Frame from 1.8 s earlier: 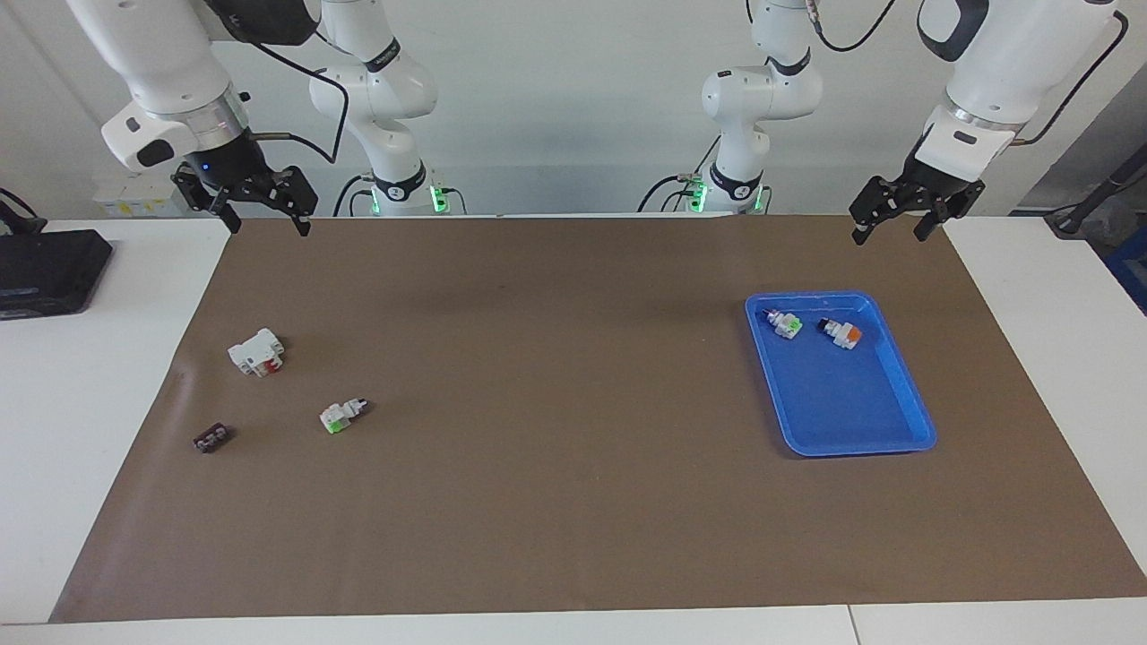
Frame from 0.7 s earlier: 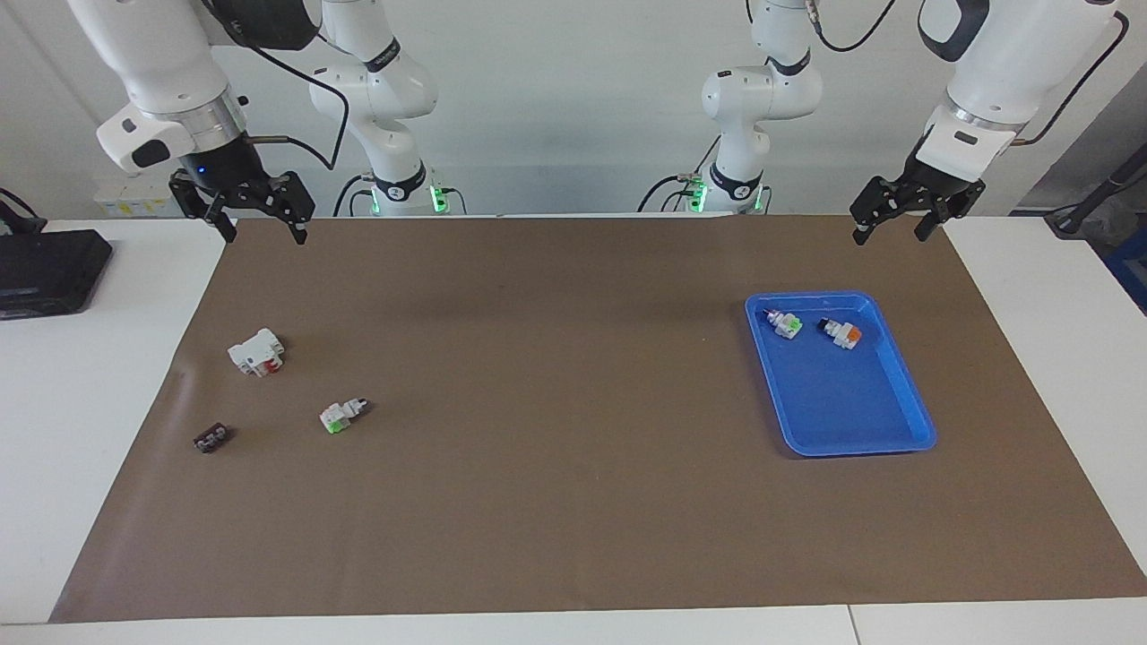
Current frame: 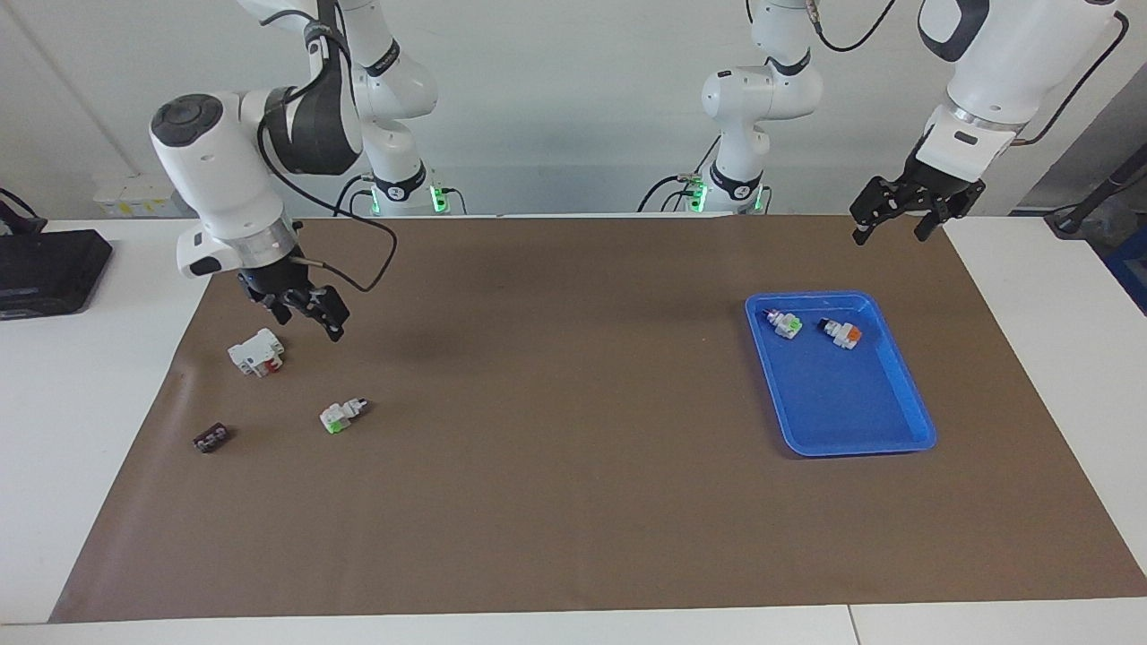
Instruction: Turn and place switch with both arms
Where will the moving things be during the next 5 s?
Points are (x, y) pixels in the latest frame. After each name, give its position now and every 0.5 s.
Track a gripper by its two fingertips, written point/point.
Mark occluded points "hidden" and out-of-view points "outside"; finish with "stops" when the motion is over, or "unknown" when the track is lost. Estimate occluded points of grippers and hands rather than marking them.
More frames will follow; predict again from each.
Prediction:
white and green rotary switch: (342, 416) (342, 416) (342, 416) (342, 416) (342, 413) (382, 400) (493, 353) (615, 298) (665, 274) stops
robot's left gripper: (862, 239)/(920, 235) (862, 239)/(920, 235) (862, 239)/(920, 235) (862, 239)/(920, 235) (862, 239)/(920, 235) (862, 239)/(920, 235) (862, 239)/(920, 235) (862, 239)/(920, 235) (849, 239)/(908, 236) (807, 239)/(860, 246) (749, 252)/(789, 271)
robot's right gripper: (288, 323)/(336, 338) (323, 397)/(357, 422) (322, 397)/(351, 426) (324, 404)/(349, 433) (333, 413)/(345, 429) (374, 408)/(379, 421) (501, 350)/(505, 365) (622, 298)/(625, 311) (664, 275)/(668, 287) stops

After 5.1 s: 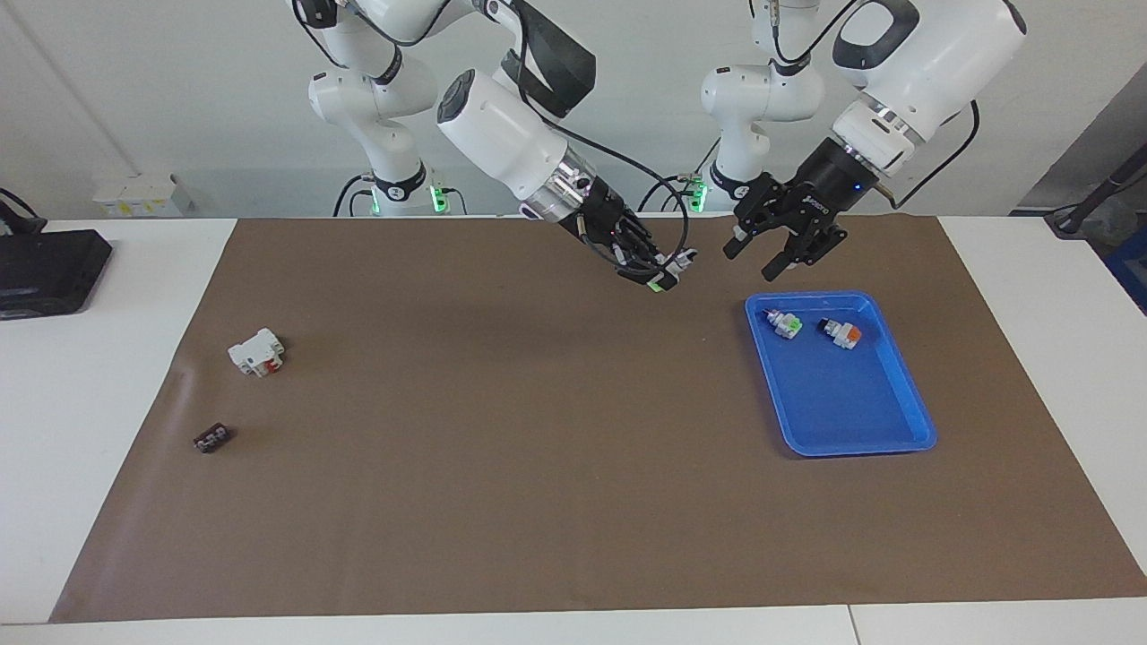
robot's left gripper: (729, 255)/(766, 276) (717, 245)/(750, 273) (694, 243)/(720, 266) (682, 248)/(705, 270) (682, 251)/(694, 262) (684, 251)/(695, 261) (687, 253)/(696, 259) (688, 255)/(694, 257) (680, 252)/(681, 250) stops

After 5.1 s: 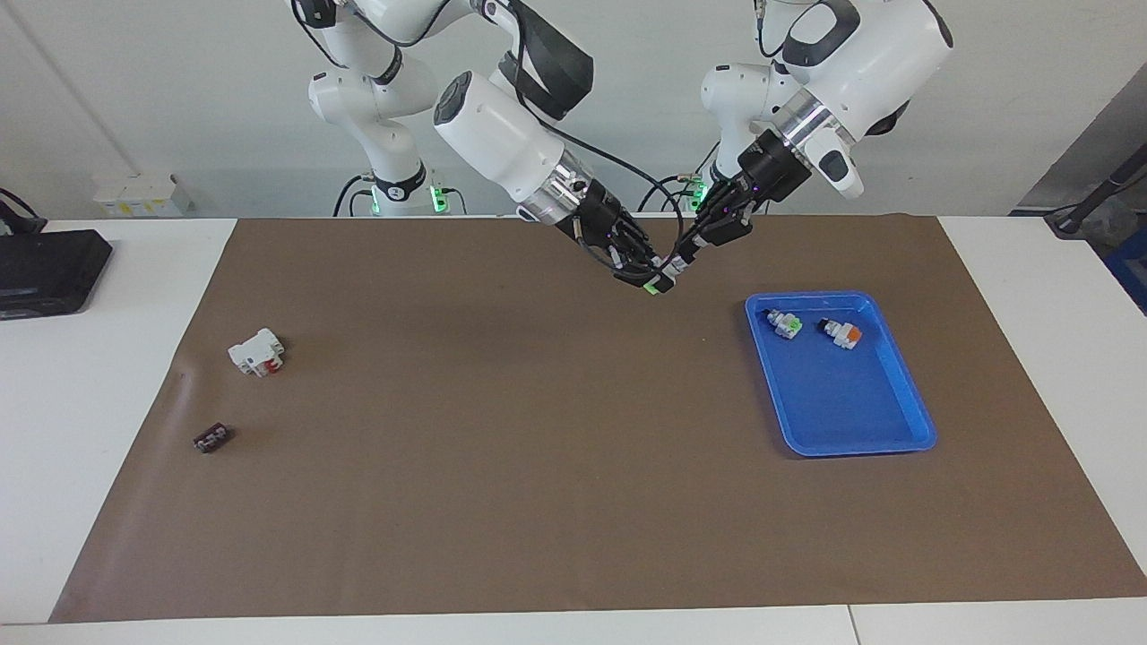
white and green rotary switch: (665, 274) (665, 274) (681, 284) (752, 311) (827, 343) (856, 372) (869, 403) (864, 419) stops
robot's left gripper: (682, 254)/(681, 250) (682, 254)/(681, 251) (690, 258)/(689, 254) (769, 293)/(768, 289) (842, 321)/(843, 318) (863, 363)/(866, 360) (873, 364)/(892, 355) (890, 352)/(929, 338) (895, 299)/(941, 288) (839, 258)/(900, 249) (862, 255)/(920, 246)
robot's right gripper: (665, 274)/(667, 288) (665, 274)/(667, 288) (663, 256)/(670, 288) (632, 264)/(650, 291) (486, 330)/(527, 343) (352, 327)/(405, 334) (259, 257)/(320, 264) (232, 236)/(296, 247) (234, 237)/(298, 247) (226, 237)/(291, 245) (246, 232)/(308, 238)

